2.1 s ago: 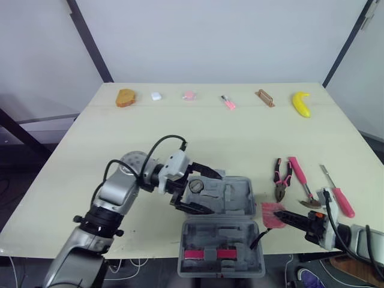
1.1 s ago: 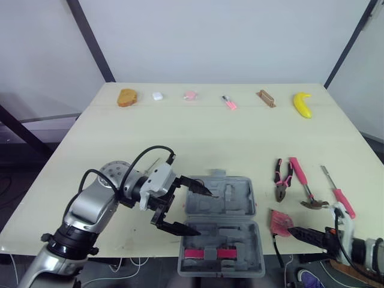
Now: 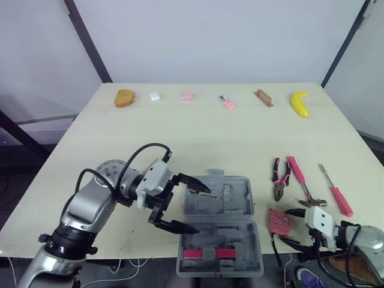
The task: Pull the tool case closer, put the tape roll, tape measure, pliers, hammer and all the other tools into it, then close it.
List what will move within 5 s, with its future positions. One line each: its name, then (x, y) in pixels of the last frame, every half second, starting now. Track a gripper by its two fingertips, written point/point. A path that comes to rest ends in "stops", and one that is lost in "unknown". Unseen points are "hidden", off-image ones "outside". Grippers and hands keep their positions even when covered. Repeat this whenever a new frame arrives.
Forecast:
pink tape measure: (280, 223) (275, 211) (270, 199) (257, 191) (240, 186) (236, 187) stops
left gripper: (211, 192)/(200, 232) (209, 187)/(200, 225) (206, 181)/(200, 219) (196, 176)/(193, 211) (183, 172)/(184, 203) (184, 172)/(184, 204) (185, 173)/(186, 205) (186, 174)/(187, 206) stops
right gripper: (285, 212)/(280, 238) (278, 200)/(274, 225) (271, 187)/(269, 212) (257, 181)/(256, 201) (240, 179)/(241, 194) (237, 179)/(237, 194) (237, 177)/(236, 191) (238, 174)/(235, 188) (238, 173)/(234, 187) stops

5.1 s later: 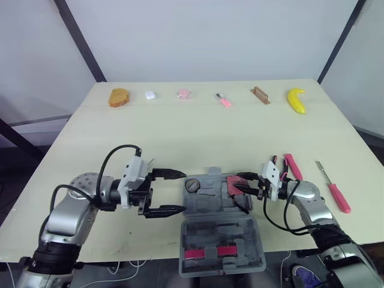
pink and black pliers: (281, 180) (281, 180) (281, 180) (281, 180) (281, 180) (281, 180) (281, 180) (281, 180) (281, 178) (280, 175) (256, 180)
left gripper: (187, 175)/(187, 208) (187, 175)/(187, 206) (182, 175)/(184, 205) (160, 177)/(168, 202) (119, 189)/(136, 204) (95, 199)/(116, 210) (126, 183)/(141, 201) (174, 167)/(177, 196) (187, 162)/(189, 194) (188, 161)/(190, 194) (180, 165)/(180, 197)
right gripper: (236, 174)/(233, 185) (234, 176)/(232, 187) (233, 180)/(231, 191) (264, 179)/(259, 189) (329, 200)/(314, 206) (366, 222)/(340, 226) (329, 203)/(306, 209) (294, 194)/(274, 196) (287, 188)/(275, 189) (286, 182)/(280, 183) (267, 183)/(262, 189)

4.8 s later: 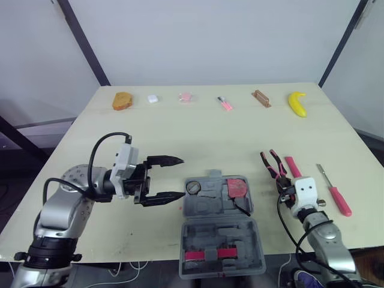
pink and black pliers: (278, 172) (224, 192) (216, 199) (209, 203) (209, 205) (209, 205) (208, 205) (209, 208) (210, 207) stops
left gripper: (184, 161)/(186, 193) (173, 169)/(170, 202) (164, 173)/(160, 206) (160, 176)/(155, 211) (160, 177)/(156, 211) (162, 178)/(159, 212) (161, 180)/(158, 213) (160, 180)/(156, 214) (142, 182)/(145, 209) (120, 184)/(132, 204) (92, 197)/(109, 210)
right gripper: (284, 178)/(278, 180) (241, 191)/(238, 203) (229, 196)/(227, 206) (220, 199)/(218, 208) (220, 201)/(219, 210) (213, 201)/(213, 207) (210, 203)/(210, 207) (210, 205)/(210, 209) (254, 200)/(251, 205) (308, 193)/(301, 198) (361, 221)/(348, 224)

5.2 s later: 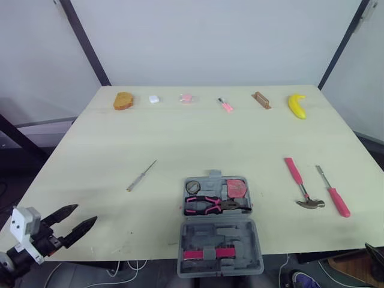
pink tape measure: (237, 188) (237, 188) (237, 188) (237, 188) (237, 188) (237, 188) (237, 188) (237, 188) (237, 187) (237, 180) (235, 172)
pink and black pliers: (212, 206) (212, 206) (212, 206) (212, 206) (212, 206) (212, 205) (213, 204) (213, 204) (213, 204) (213, 196) (212, 185)
grey tool case: (220, 227) (220, 227) (220, 227) (220, 227) (220, 227) (220, 227) (220, 226) (220, 226) (220, 225) (219, 216) (217, 203)
black tape roll: (193, 187) (193, 187) (193, 187) (193, 187) (193, 187) (194, 187) (194, 186) (194, 186) (195, 186) (195, 179) (195, 170)
left gripper: (79, 205)/(98, 216) (116, 199)/(130, 217) (160, 211)/(163, 233) (167, 226)/(167, 229) (173, 227)/(173, 229) (177, 224)/(178, 226) (181, 221)/(182, 223) (186, 217)/(187, 219) (189, 216)/(189, 217) (189, 207)/(189, 208) (188, 195)/(188, 196)
right gripper: (383, 241)/(365, 244) (347, 217)/(328, 232) (283, 206)/(274, 227) (260, 217)/(260, 218) (249, 215)/(248, 217) (249, 215)/(248, 217) (249, 215)/(248, 217) (249, 215)/(248, 217) (249, 214)/(248, 216) (247, 206)/(247, 208) (245, 196)/(244, 197)

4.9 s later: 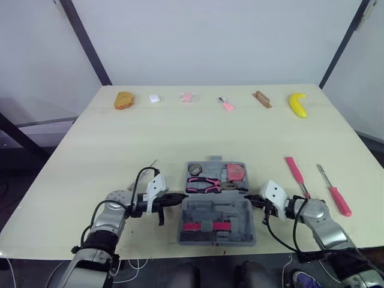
pink tape measure: (235, 172) (234, 170) (232, 170) (228, 169) (230, 169) (236, 167) stops
right gripper: (245, 196)/(244, 197) (243, 194)/(243, 195) (242, 194)/(242, 195) (238, 193)/(238, 194) (239, 191)/(239, 193) (246, 190)/(246, 192) (246, 190)/(246, 192) (246, 190)/(246, 192) (245, 190)/(245, 192) (245, 191)/(245, 192) (257, 191)/(256, 193)

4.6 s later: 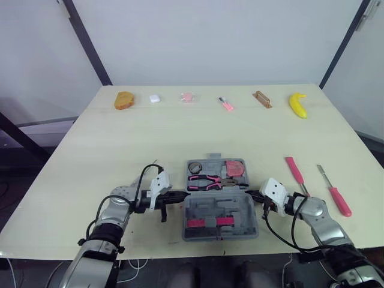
small clear screwdriver: (142, 176) (142, 176) (142, 176) (142, 176) (142, 176) (142, 176) (142, 176) (145, 175) (164, 179) (183, 184) (206, 192)
left gripper: (190, 193)/(190, 195) (182, 191)/(182, 193) (141, 180)/(149, 187) (99, 214)/(118, 224) (112, 194)/(131, 205) (127, 172)/(146, 181) (136, 173)/(154, 178) (148, 173)/(150, 175) (164, 178)/(166, 181) (181, 182)/(183, 187) (203, 190)/(205, 196)
right gripper: (245, 191)/(245, 193) (260, 191)/(259, 193) (304, 197)/(298, 202) (383, 241)/(366, 239) (362, 212)/(339, 224) (305, 192)/(291, 217) (284, 182)/(274, 212) (283, 186)/(273, 215) (283, 188)/(274, 218) (283, 189)/(276, 220) (287, 193)/(278, 223)

